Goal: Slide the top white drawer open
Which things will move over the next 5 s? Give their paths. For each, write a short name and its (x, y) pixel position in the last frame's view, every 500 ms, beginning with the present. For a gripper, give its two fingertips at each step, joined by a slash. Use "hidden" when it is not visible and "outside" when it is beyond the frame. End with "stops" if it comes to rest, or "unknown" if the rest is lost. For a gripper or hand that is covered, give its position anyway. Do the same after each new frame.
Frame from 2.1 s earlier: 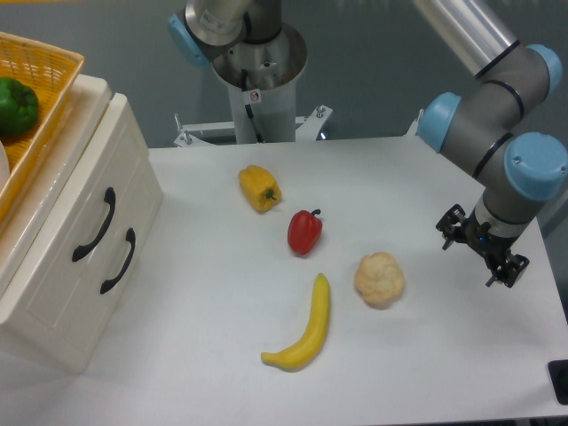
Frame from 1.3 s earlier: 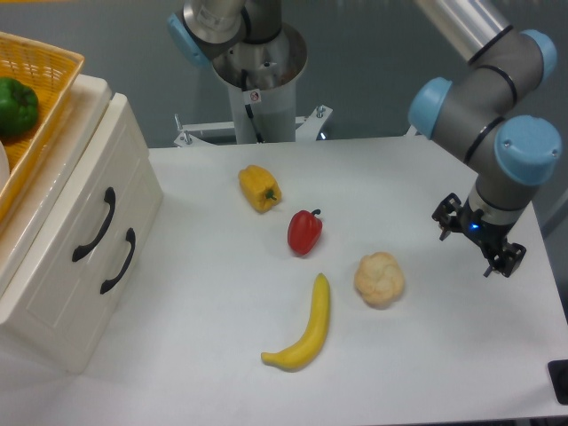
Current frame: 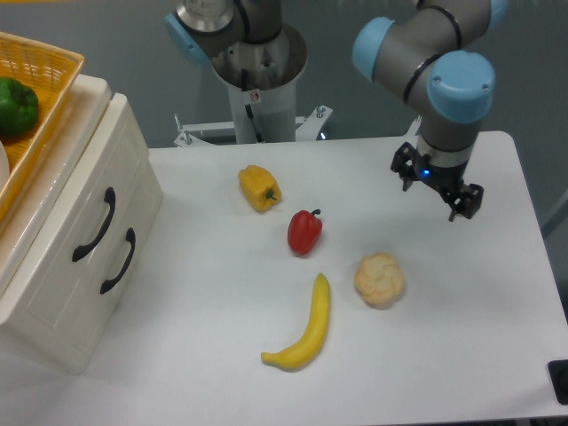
gripper: (450, 215)/(407, 188) (402, 210)/(359, 184) (339, 226)/(291, 208) (274, 237)/(223, 221) (218, 238)/(167, 219) (178, 232)/(128, 209) (167, 238)/(116, 213) (153, 241)/(103, 216) (149, 243)/(99, 218) stops

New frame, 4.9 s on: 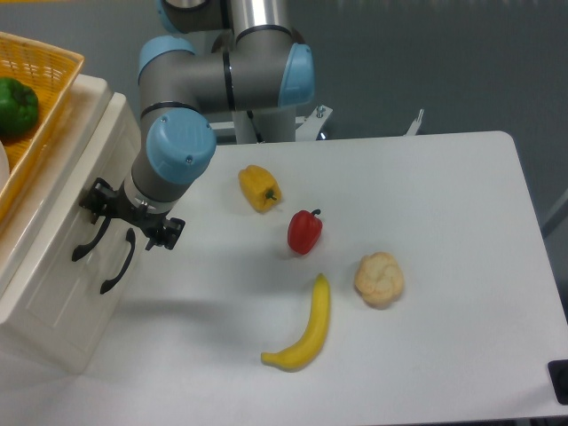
white drawer with black handle: (64, 218) (64, 218) (64, 218) (64, 218) (65, 219) (67, 220) (69, 222) (71, 223) (74, 225) (76, 226) (81, 228)
gripper: (147, 243)/(97, 219) (146, 244)/(97, 220) (156, 243)/(107, 219) (155, 243)/(107, 219) (156, 245)/(108, 221) (160, 248)/(111, 225) (164, 250)/(116, 227) (171, 251)/(122, 229) (174, 256)/(125, 234) (180, 257)/(131, 235) (190, 258)/(140, 238)

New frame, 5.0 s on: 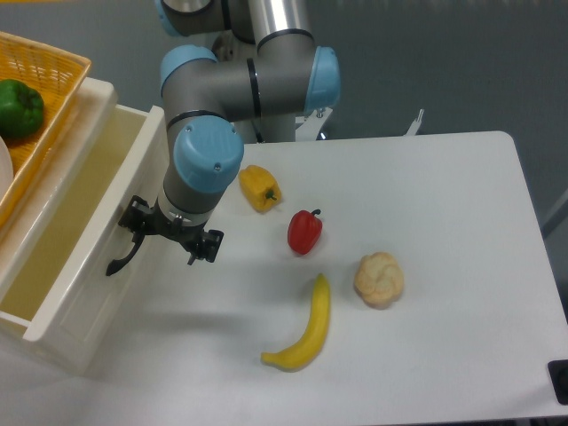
white drawer with black handle: (81, 228) (85, 230) (91, 232) (96, 233) (101, 235) (106, 236) (110, 237) stops
gripper: (190, 258)/(140, 238) (199, 260)/(149, 240) (209, 261)/(158, 242) (221, 263)/(170, 245) (235, 265)/(183, 248) (244, 266)/(193, 250) (252, 267)/(201, 250) (252, 268)/(201, 252) (257, 268)/(206, 252) (259, 269)/(208, 253) (290, 280)/(238, 262)

